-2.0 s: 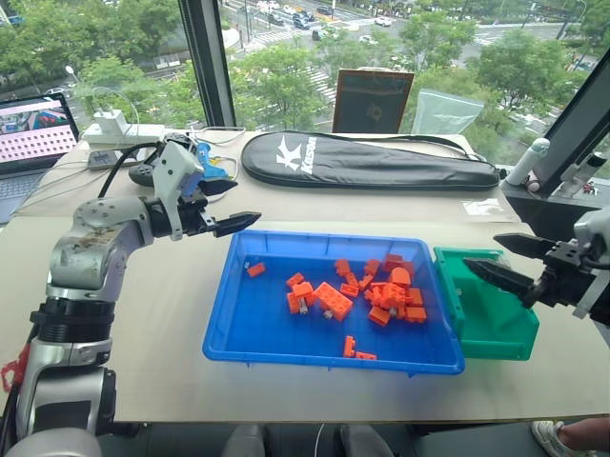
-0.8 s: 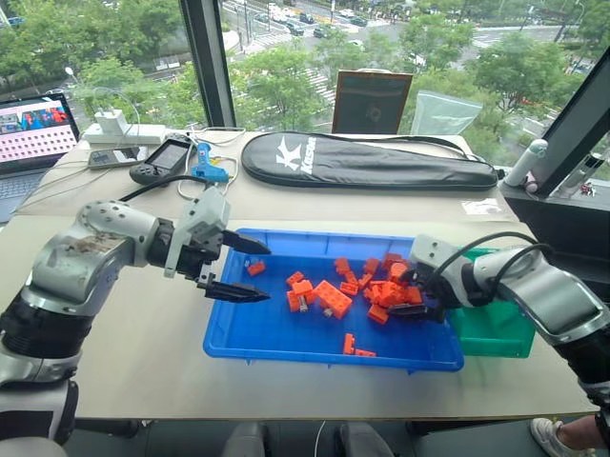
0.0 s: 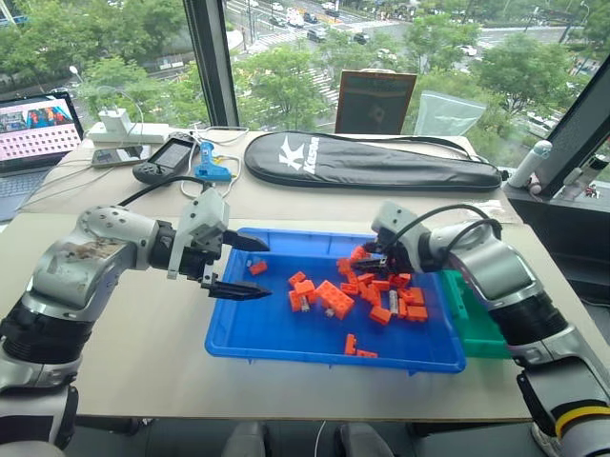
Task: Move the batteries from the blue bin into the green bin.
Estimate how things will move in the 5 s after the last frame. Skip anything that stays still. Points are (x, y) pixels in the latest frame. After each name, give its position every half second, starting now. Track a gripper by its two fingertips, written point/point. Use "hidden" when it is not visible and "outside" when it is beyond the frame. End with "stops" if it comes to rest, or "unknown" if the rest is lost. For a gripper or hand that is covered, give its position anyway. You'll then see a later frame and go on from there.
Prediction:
silver battery: (392, 301) (392, 301) (392, 301) (386, 299) (380, 286) (471, 249) (481, 272) (470, 303) hidden hidden (470, 303)
large orange brick: (333, 299) (333, 299) (333, 299) (333, 299) (333, 299) (333, 299) (333, 299) (333, 299) (333, 299) (331, 294) (369, 269)
left gripper: (271, 249)/(273, 293) (277, 248)/(279, 290) (277, 247)/(278, 289) (281, 241)/(285, 283) (281, 237)/(287, 280) (294, 225)/(298, 268) (297, 222)/(301, 265) (291, 223)/(295, 265) (280, 228)/(287, 270) stops
right gripper: (361, 248)/(350, 265) (386, 271)/(381, 309) (391, 285)/(385, 322) (387, 291)/(380, 312) (377, 282)/(372, 292) (469, 245)/(464, 254) (485, 264)/(477, 274) (397, 225)/(385, 263) (338, 271)/(325, 304) (340, 284)/(331, 302) (378, 255)/(366, 276)

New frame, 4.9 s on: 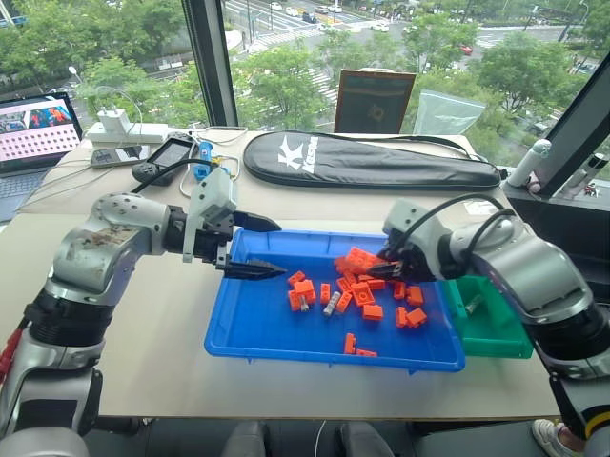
silver battery: (331, 304) (331, 304) (331, 304) (325, 300) (323, 299) (323, 299) (323, 299) (323, 299) (322, 297) (395, 264) (454, 285)
large orange brick: (366, 263) (382, 295) hidden hidden (388, 293) hidden hidden hidden (389, 292) stops
left gripper: (282, 228)/(288, 271) (284, 228)/(289, 270) (285, 226)/(289, 269) (285, 226)/(290, 268) (287, 226)/(291, 269) (284, 227)/(289, 269) (282, 226)/(286, 268) (281, 226)/(286, 270) (281, 227)/(286, 271) (284, 230)/(288, 274) (296, 227)/(300, 271)
right gripper: (376, 254)/(365, 272) (385, 257)/(368, 288) (356, 279)/(341, 306) (345, 293)/(336, 308) (340, 284)/(333, 293) (334, 287)/(322, 304) (330, 282)/(312, 312) (327, 279)/(313, 311) (322, 288)/(311, 305) (397, 252)/(384, 269) (455, 259)/(438, 283)

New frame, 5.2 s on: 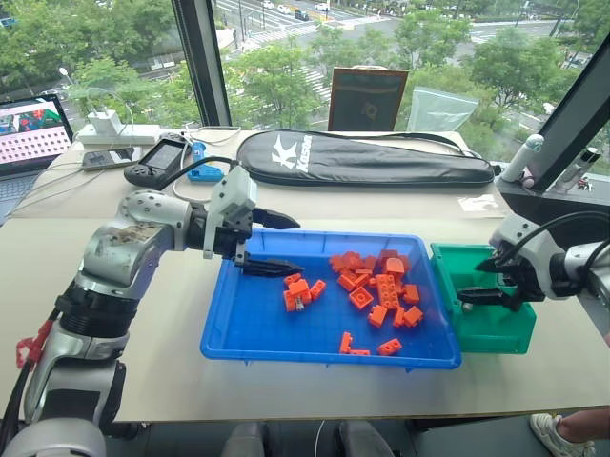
silver battery: (475, 300) hidden hidden hidden (488, 307) (488, 307) (480, 302) hidden hidden hidden hidden
silver battery: (301, 299) (301, 299) (301, 299) (301, 299) (302, 298) (302, 296) (297, 296) (297, 296) (297, 296) (303, 292) (313, 286)
square orange brick: (302, 289) (302, 289) (302, 289) (302, 289) (313, 281) (378, 252) (456, 275) hidden hidden hidden hidden
small orange brick: (318, 288) (318, 288) (318, 288) (319, 288) (323, 288) (324, 288) (318, 288) (319, 289) (320, 289) (334, 282) (356, 270)
left gripper: (301, 226)/(305, 269) (278, 225)/(287, 263) (250, 227)/(265, 260) (234, 246)/(251, 279) (236, 264)/(247, 302) (251, 271)/(255, 312) (257, 271)/(259, 311) (250, 267)/(255, 307) (248, 265)/(254, 304) (249, 262)/(256, 302) (251, 260)/(259, 299)
right gripper: (475, 268)/(457, 294) (417, 265)/(401, 297) (340, 264)/(330, 300) (305, 268)/(297, 300) (313, 270)/(307, 287) (383, 242)/(372, 254) (466, 255)/(450, 271) (385, 247)/(369, 282) (321, 268)/(313, 305) (329, 270)/(321, 301) (351, 260)/(342, 284)

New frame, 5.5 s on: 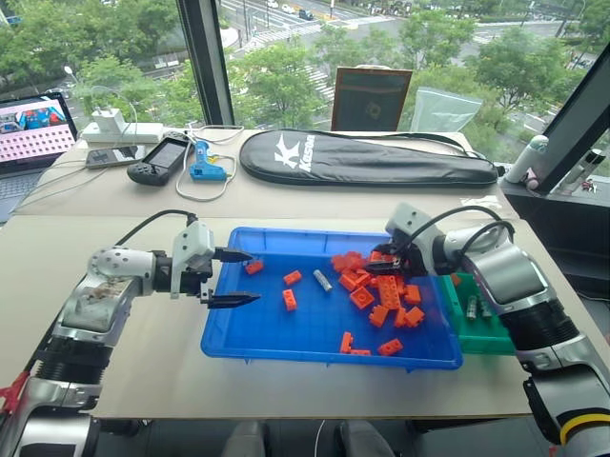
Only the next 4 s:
silver battery: (483, 305) (483, 305) (483, 305) (483, 305) (485, 306) (495, 311) (481, 303) stops
silver battery: (322, 280) (325, 278) (327, 276) (328, 276) (348, 273) (461, 246) (487, 320) (485, 334) (485, 334)
left gripper: (254, 257)/(261, 296) (252, 258)/(259, 297) (250, 257)/(257, 296) (250, 254)/(258, 293) (254, 248)/(263, 287) (274, 216)/(284, 255) (278, 211)/(289, 251) (267, 208)/(281, 245) (253, 202)/(270, 237)
right gripper: (373, 249)/(363, 268) (350, 248)/(337, 273) (327, 251)/(314, 278) (325, 261)/(317, 280) (352, 268)/(346, 278) (469, 244)/(458, 253) (507, 271)/(483, 284) (520, 225)/(482, 246) (472, 228)/(440, 250)

